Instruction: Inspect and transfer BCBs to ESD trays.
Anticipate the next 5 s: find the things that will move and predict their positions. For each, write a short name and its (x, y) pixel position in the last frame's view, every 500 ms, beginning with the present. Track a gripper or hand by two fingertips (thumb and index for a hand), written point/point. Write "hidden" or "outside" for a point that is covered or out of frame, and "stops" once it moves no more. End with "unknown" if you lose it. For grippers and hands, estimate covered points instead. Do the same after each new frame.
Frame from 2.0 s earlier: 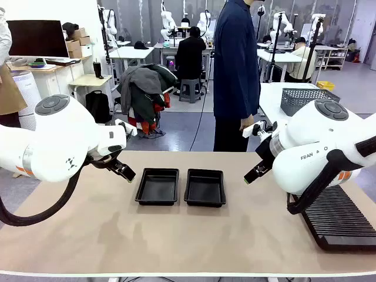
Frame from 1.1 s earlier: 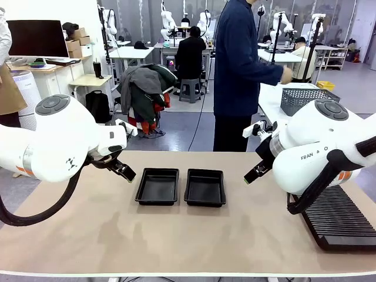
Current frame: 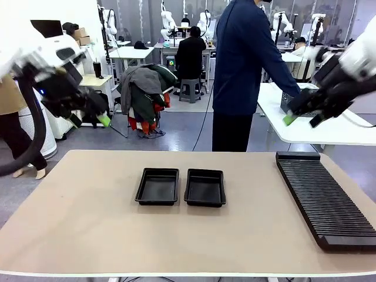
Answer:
green circuit board: hidden (319, 82) (300, 51) (299, 56) (299, 59) stops
hand on the left: (314, 97)/(317, 101) (321, 79)/(324, 84) (303, 51)/(307, 55) (301, 51)/(305, 55) (291, 60)/(294, 64) (280, 70)/(283, 73) (292, 61)/(295, 65) (304, 59)/(307, 63) (308, 61)/(311, 65) stops
hand on the right: outside outside (295, 48)/(300, 45) (296, 53)/(303, 49) (296, 59)/(306, 52) (295, 63)/(308, 54) (295, 61)/(307, 55) (295, 58)/(303, 55) (294, 59)/(301, 57) (293, 60)/(300, 59) (292, 60)/(299, 59)
robot's left gripper: (107, 125)/(82, 126) (103, 94)/(74, 104) (95, 66)/(64, 82) (92, 47)/(62, 67) (88, 48)/(58, 68) (86, 42)/(55, 63) (78, 36)/(46, 57) (78, 37)/(45, 57) (77, 37)/(43, 56) (78, 36)/(43, 54) (78, 36)/(43, 52)
robot's right gripper: (310, 126)/(286, 123) (347, 108)/(323, 95) (375, 98)/(352, 77) outside/(364, 67) outside/(366, 65) outside/(371, 54) outside outside outside stops

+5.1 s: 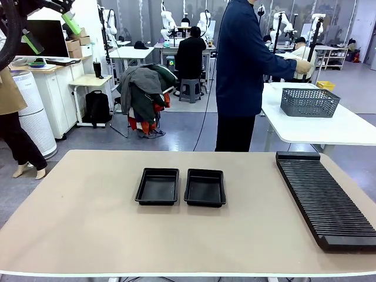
green circuit board: (297, 59) (307, 62) (309, 61) (306, 61) (304, 61) (300, 61) (296, 69) (303, 91) (310, 113) (315, 152) (319, 188)
hand on the left: (307, 62)/(311, 67) (308, 63)/(312, 68) (309, 61)/(312, 67) (305, 63)/(307, 66) (302, 64)/(305, 67) (298, 61)/(302, 65) (283, 67)/(287, 74) (257, 92)/(259, 97) (230, 116)/(232, 121) (220, 122)/(222, 127) (213, 124)/(217, 129)
hand on the right: (291, 60)/(298, 59) outside outside outside outside outside (279, 64)/(283, 63) (297, 85)/(302, 85) (314, 106)/(320, 108) (322, 145)/(328, 147) (327, 178)/(333, 181)
robot's left gripper: (78, 36)/(43, 51) (78, 35)/(44, 51) (78, 35)/(44, 51) (78, 35)/(44, 51) (78, 35)/(44, 51) (78, 35)/(44, 51) (80, 34)/(46, 50) (83, 42)/(50, 57) stops

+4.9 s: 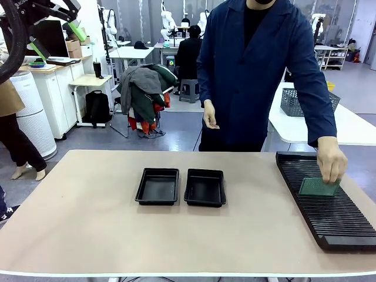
green circuit board: hidden hidden hidden hidden hidden hidden hidden hidden hidden (316, 70) (311, 61)
hand on the left: (214, 123)/(219, 128) (207, 128)/(211, 132) (194, 141)/(193, 145) (214, 141)/(213, 146) (240, 133)/(239, 138) (269, 118)/(270, 122) (298, 103)/(301, 107) (311, 97)/(314, 101) (311, 96)/(315, 100) (317, 68)/(321, 75) (312, 54)/(314, 61)
hand on the right: (326, 180)/(332, 182) (329, 172)/(337, 179) (283, 118)/(290, 122) (265, 117)/(269, 121) outside outside outside outside outside (269, 68)/(271, 72) outside
robot's right gripper: outside outside outside outside outside (374, 99)/(365, 107) (347, 127)/(350, 144) (334, 148)/(344, 166) (326, 160)/(337, 178) (321, 171)/(332, 189) (322, 174)/(332, 192)

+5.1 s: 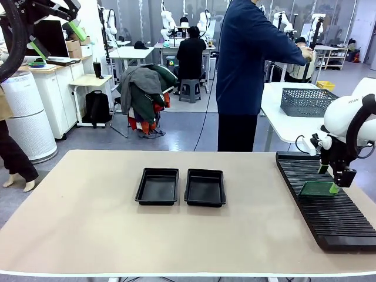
green circuit board: (320, 189) (320, 189) (320, 189) (320, 189) (320, 189) (320, 189) (320, 188) (319, 188) (320, 186) (323, 184) (341, 154)
green circuit board: (310, 59) (312, 62) (312, 64) (310, 64) (309, 63) (303, 64) (300, 61) (297, 59) (297, 59) (297, 59) (304, 61)
hand on the left: (310, 52)/(312, 59) (297, 63)/(299, 69) (288, 70)/(291, 76) (286, 72)/(289, 78) (285, 73)/(287, 79) (295, 65)/(297, 69) (300, 62)/(303, 66) (305, 60)/(308, 65) (306, 61)/(309, 65) stops
hand on the right: outside outside (304, 66)/(319, 55) (303, 66)/(318, 55) (302, 66)/(317, 55) (298, 63)/(310, 58) (296, 61)/(305, 58) (294, 58)/(300, 56) (294, 59)/(300, 57) (294, 59)/(300, 58) outside
robot's right gripper: (322, 174)/(332, 192) (321, 174)/(331, 192) (321, 175)/(331, 192) (320, 178)/(328, 192) (320, 181)/(325, 192) (321, 184)/(324, 191) (322, 187)/(323, 190) (322, 188)/(323, 189) (322, 188)/(323, 189) (325, 185)/(325, 186) (344, 157)/(344, 157)

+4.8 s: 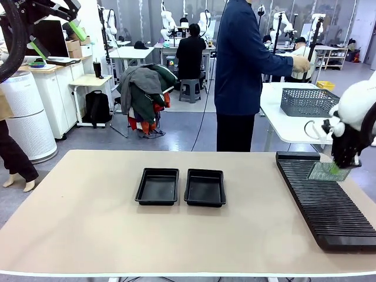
green circuit board: (329, 172) (360, 129) (374, 101) (375, 91) (370, 94) (354, 103) (322, 117) (265, 133) (220, 145) (184, 156) (165, 168)
green circuit board: (301, 61) (308, 63) (309, 64) (307, 64) (303, 63) (294, 63) (292, 76) hidden hidden hidden hidden
hand on the left: (307, 61)/(310, 67) (309, 63)/(313, 68) (310, 63)/(311, 69) (309, 62)/(308, 69) (305, 62)/(304, 69) (293, 61)/(296, 68) (280, 68)/(284, 75) (270, 82)/(273, 88) (266, 84)/(269, 90) outside outside
hand on the right: outside outside outside outside outside outside (287, 74)/(293, 73) (290, 89)/(294, 89) outside outside outside
robot's right gripper: (333, 172)/(333, 172) (369, 128)/(369, 128) outside outside outside outside (328, 116)/(327, 117) (268, 134)/(268, 134) (219, 145)/(219, 145) (184, 159)/(184, 158) (164, 168)/(164, 167)

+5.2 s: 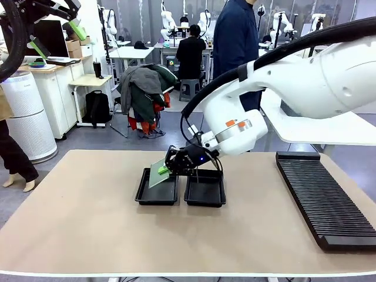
green circuit board: (159, 172) (153, 178) (152, 183) (152, 185) (152, 185) (152, 185) (153, 186) (155, 188) (158, 190) stops
robot's right gripper: (160, 172)/(160, 172) (154, 178)/(153, 177) (152, 183)/(152, 182) (152, 185)/(151, 184) (152, 184)/(151, 184) (152, 184)/(151, 183) (155, 186)/(150, 182) (158, 185)/(150, 178) (166, 187)/(153, 179) (180, 179)/(159, 170) (192, 170)/(166, 163)

